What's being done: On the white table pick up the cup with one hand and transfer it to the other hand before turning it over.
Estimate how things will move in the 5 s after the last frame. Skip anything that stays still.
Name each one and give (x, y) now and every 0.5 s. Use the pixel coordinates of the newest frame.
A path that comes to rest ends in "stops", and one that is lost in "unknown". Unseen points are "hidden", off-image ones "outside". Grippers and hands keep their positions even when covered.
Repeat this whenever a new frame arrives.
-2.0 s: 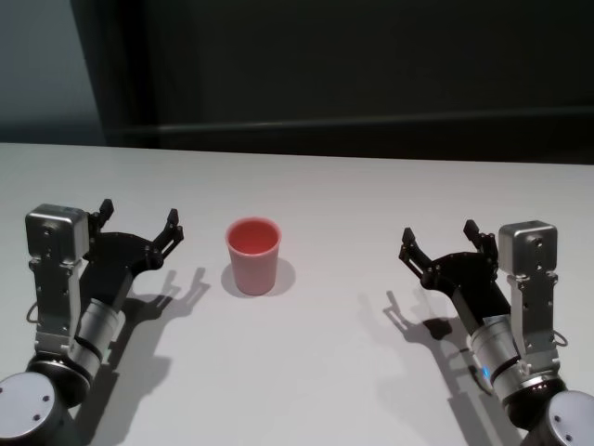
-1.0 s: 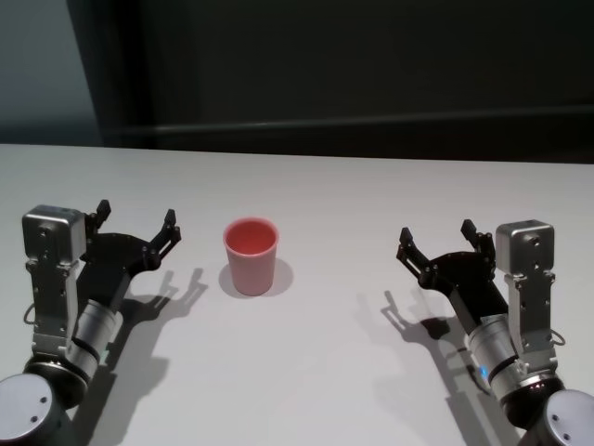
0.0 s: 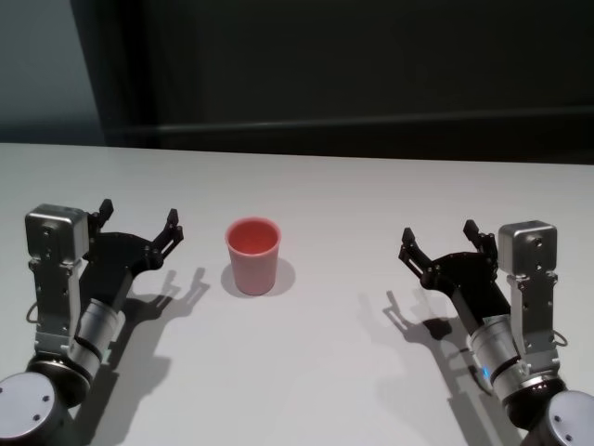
robot's left gripper: (139, 211) (140, 211) (140, 211) (140, 211) (144, 207) (130, 188) (126, 169) (159, 179) (192, 203) (217, 229) (224, 247)

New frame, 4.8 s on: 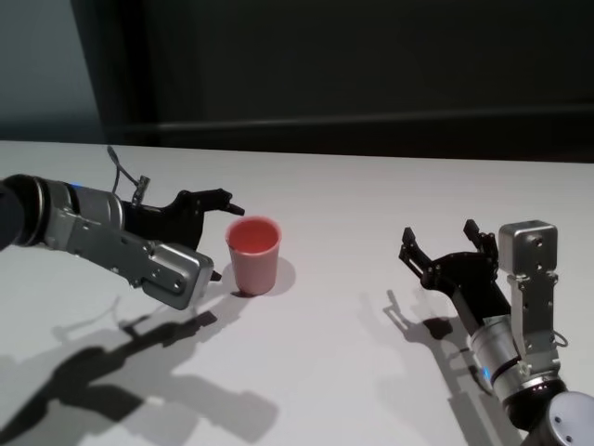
pink plastic cup: (252, 256) (252, 256) (252, 256) (252, 256) (252, 256) (252, 256) (255, 254) (260, 248) (272, 210) (283, 144) (297, 97)
robot's left gripper: (223, 244) (230, 246) (234, 247) (237, 258) (238, 266) (239, 266) (240, 265) (238, 265) (256, 229) (273, 162) (287, 118)

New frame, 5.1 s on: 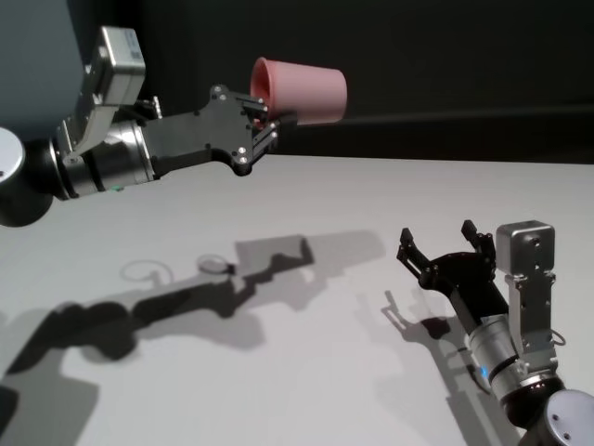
pink plastic cup: (298, 92) (309, 73) (324, 65) (344, 70) (359, 82) stops
robot's left gripper: (288, 115) (296, 94) (311, 89) (335, 97) (350, 113) (349, 111) stops
robot's right gripper: (438, 235) (438, 235) (438, 235) (438, 235) (438, 235) (438, 235) (433, 236) (417, 215) (434, 182) (458, 141) (462, 127)

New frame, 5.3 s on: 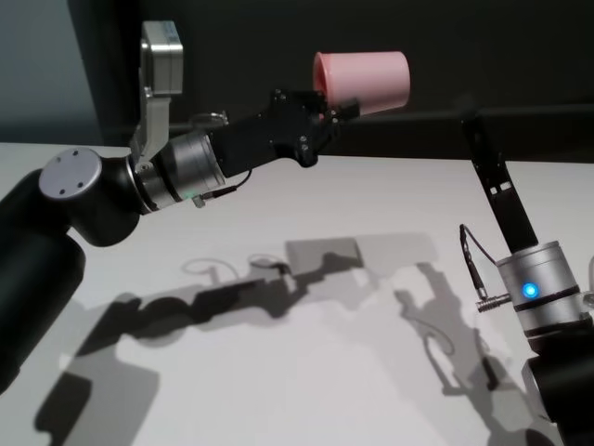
robot's right gripper: (468, 114) (464, 94) (447, 81) (427, 78) (412, 72) (403, 72) (397, 75) (388, 73) stops

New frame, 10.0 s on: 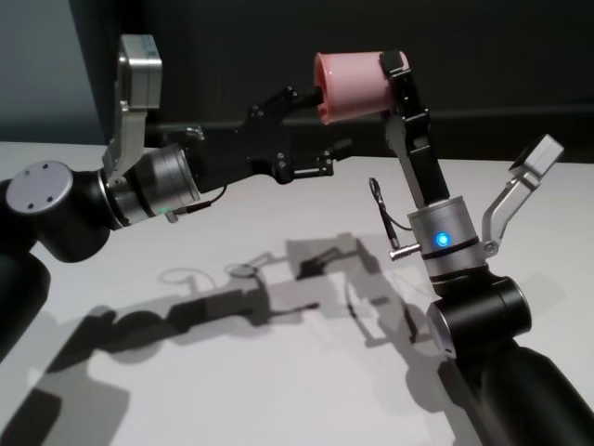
robot's left gripper: (323, 127) (282, 129) (218, 122) (179, 117) (167, 131) (164, 158) (158, 183) (165, 196) (167, 205) stops

